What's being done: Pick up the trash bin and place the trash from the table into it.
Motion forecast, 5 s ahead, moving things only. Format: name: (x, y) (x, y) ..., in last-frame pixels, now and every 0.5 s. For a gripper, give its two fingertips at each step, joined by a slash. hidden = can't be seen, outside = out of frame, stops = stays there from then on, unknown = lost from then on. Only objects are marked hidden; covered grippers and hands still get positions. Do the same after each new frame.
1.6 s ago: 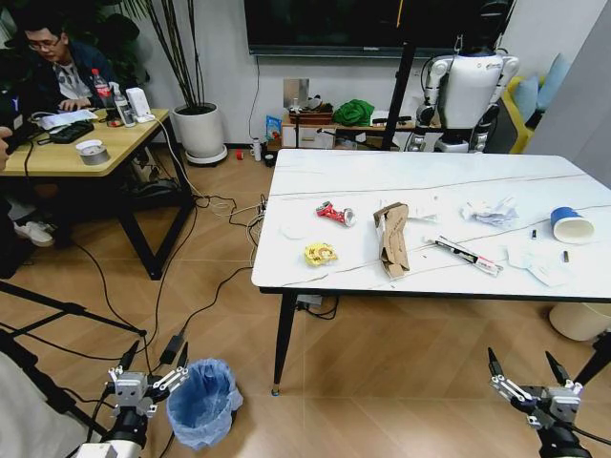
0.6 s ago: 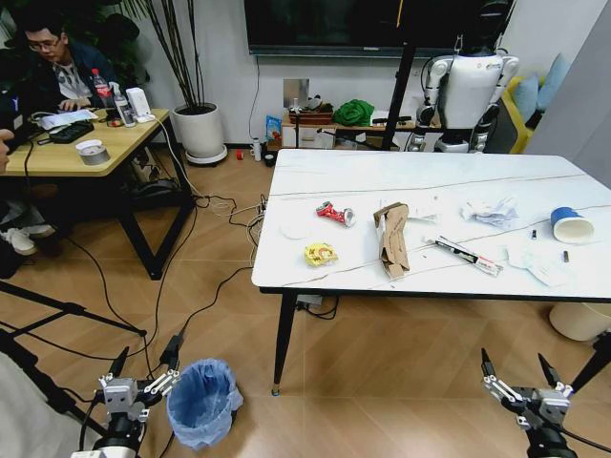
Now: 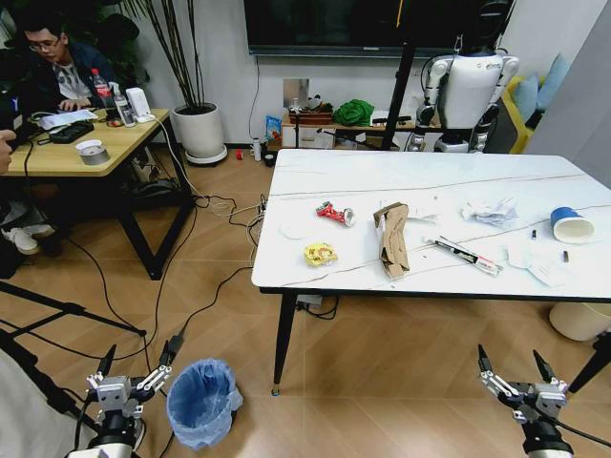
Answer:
trash bin with blue liner: (204, 404) (204, 404) (201, 404) (192, 406) (187, 407) (185, 407) (184, 407) (182, 405) (181, 403) (179, 401) (176, 399)
folded brown cardboard: (392, 239) (392, 239) (390, 237) (380, 227) (374, 222) (372, 221) (372, 216) (374, 208) (375, 201) (377, 193) (379, 186)
robot's left gripper: (117, 349)/(164, 344) (112, 352)/(159, 349) (116, 354)/(160, 352) (115, 360)/(160, 356) (115, 359)/(160, 354) (117, 354)/(163, 350) (117, 353)/(163, 350) (113, 356)/(160, 352) (116, 356)/(163, 352) (116, 359)/(162, 356) (117, 363)/(163, 359)
robot's right gripper: (531, 353)/(485, 350) (536, 359)/(489, 357) (542, 353)/(494, 351) (535, 350)/(488, 347) (535, 349)/(488, 347) (533, 347)/(486, 345) (533, 349)/(486, 347) (534, 350)/(486, 348) (532, 351)/(485, 349) (522, 349)/(477, 348) (517, 350)/(472, 349)

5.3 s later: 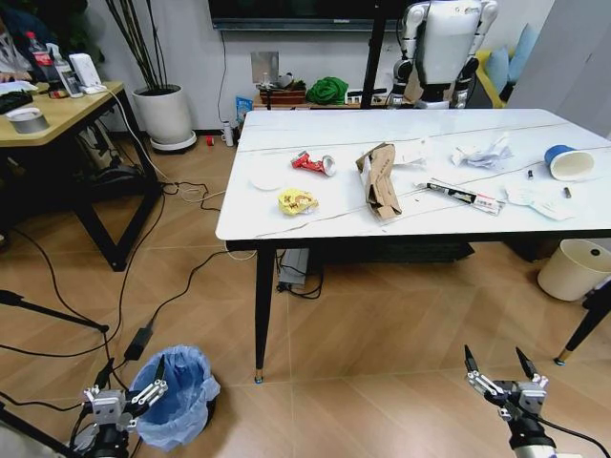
trash bin with blue liner: (175, 398) (172, 395) (169, 393) (166, 390) (163, 387) (161, 384) stops
folded brown cardboard: (380, 181) (382, 173) (384, 163) (385, 154) (387, 145) (389, 135) (391, 125) stops
robot's left gripper: (116, 362)/(162, 358) (115, 366)/(161, 363) (111, 375)/(157, 371) (114, 376)/(160, 371) (117, 374)/(162, 369) (118, 374)/(163, 370) (115, 376)/(160, 372) (105, 384)/(150, 382) (83, 388)/(128, 382) (81, 388)/(123, 380) (91, 386)/(130, 376)
robot's right gripper: (514, 350)/(470, 350) (508, 350)/(464, 350) (490, 351)/(449, 356) (493, 350)/(452, 353) (493, 353)/(451, 357) (492, 354)/(451, 358) (487, 357)/(445, 360) (473, 351)/(434, 358) (459, 359)/(420, 365) (463, 371)/(423, 377) (460, 372)/(420, 379)

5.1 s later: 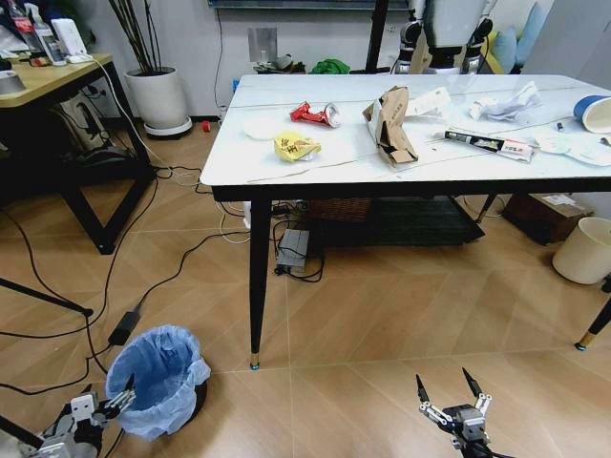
trash bin with blue liner: (158, 383) (156, 386) (156, 386) (159, 385) (165, 387) (173, 397) (201, 398) (223, 398) (238, 396) (243, 390) (241, 387)
robot's left gripper: (93, 387)/(132, 377) (99, 389)/(135, 378) (103, 385)/(135, 375) (115, 381)/(126, 377) (122, 382)/(122, 381) (132, 380)/(132, 380) (162, 374)/(162, 374) (185, 370)/(185, 370) (204, 359)/(204, 359) (213, 346)/(213, 346) (203, 343)/(203, 343)
robot's right gripper: (460, 372)/(421, 379) (460, 372)/(421, 379) (460, 368)/(420, 375) (461, 366)/(421, 373) (462, 364)/(422, 371) (462, 367)/(422, 374) (468, 369)/(427, 377) (480, 366)/(439, 376) (490, 372)/(447, 381) (492, 370)/(448, 381) (511, 355)/(466, 366)

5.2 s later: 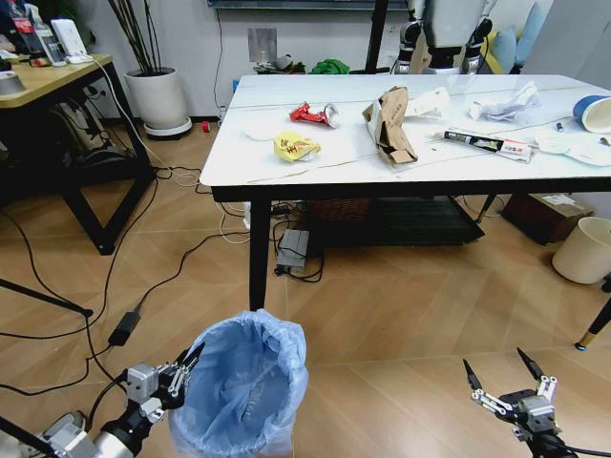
folded brown cardboard: (391, 126) (390, 132) (387, 143) (385, 153) (382, 162) (380, 172) (379, 181) (378, 188) (376, 195) (374, 203) (372, 210)
robot's right gripper: (515, 353)/(469, 364) (516, 351)/(471, 363) (518, 352)/(472, 363) (519, 351)/(473, 363) (522, 350)/(475, 362) (524, 350)/(477, 362) (525, 348)/(477, 360) (524, 348)/(476, 360) (521, 348)/(475, 360) (523, 347)/(476, 357) (522, 344)/(477, 350)

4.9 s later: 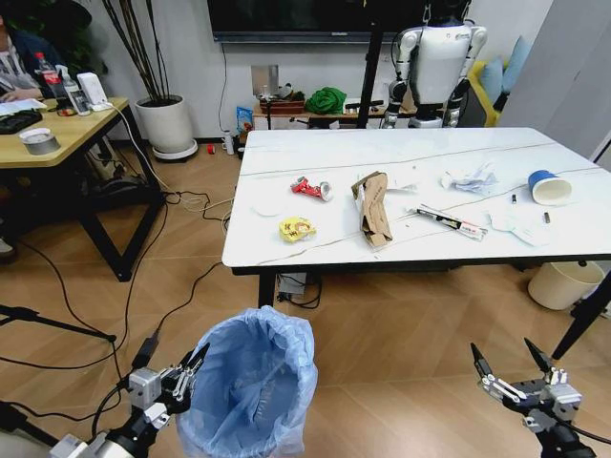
trash bin with blue liner: (247, 387) (248, 387) (249, 387) (250, 389) (249, 388) (249, 387) (247, 386) (242, 389) (239, 391) (238, 393) (235, 393)
folded brown cardboard: (372, 209) (370, 217) (369, 222) (368, 229) (367, 234) (365, 240) stops
robot's left gripper: (206, 348)/(206, 348) (206, 349)/(207, 349) (207, 349)/(207, 349) (208, 350)/(208, 350) (208, 350)/(208, 350) (207, 350)/(207, 350) (204, 351)/(204, 351) (197, 356)/(197, 356) (195, 364)/(195, 364) (191, 367)/(191, 367) (184, 370)/(184, 370)
robot's right gripper: (523, 342)/(478, 348) (522, 345)/(475, 353) (523, 345)/(476, 354) (520, 344)/(473, 354) (519, 343)/(473, 354) (519, 343)/(472, 354) (521, 341)/(474, 351) (532, 312)/(483, 316) (493, 287)/(453, 292) (463, 266)/(426, 270) (421, 237)/(389, 238)

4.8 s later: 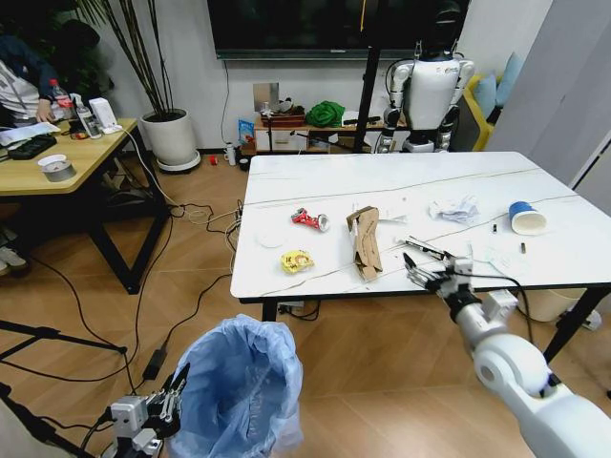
trash bin with blue liner: (236, 392) (233, 394) (232, 392) (232, 390) (236, 389) (241, 389) (257, 387) (281, 385) (285, 386) (281, 385) (287, 380)
folded brown cardboard: (365, 243) (365, 243) (365, 243) (365, 242) (368, 236) (370, 229) (391, 214) (391, 215) (336, 256) (315, 298) (302, 323)
robot's left gripper: (187, 368)/(187, 368) (180, 374)/(180, 374) (179, 373)/(179, 373) (178, 372)/(178, 372) (181, 373)/(181, 373) (181, 371)/(181, 371) (202, 367)/(202, 367) (236, 357)/(236, 357) (240, 356)/(240, 356) (236, 357)/(236, 357) (241, 352)/(241, 352)
robot's right gripper: (440, 252)/(406, 254) (394, 231)/(363, 232) (381, 238)/(350, 240) (370, 244)/(339, 246) (371, 251)/(354, 251) (360, 253)/(359, 253) (414, 224)/(414, 224) (430, 223)/(430, 223) (370, 292)/(370, 292) (356, 330)/(356, 330) (346, 349)/(346, 350)

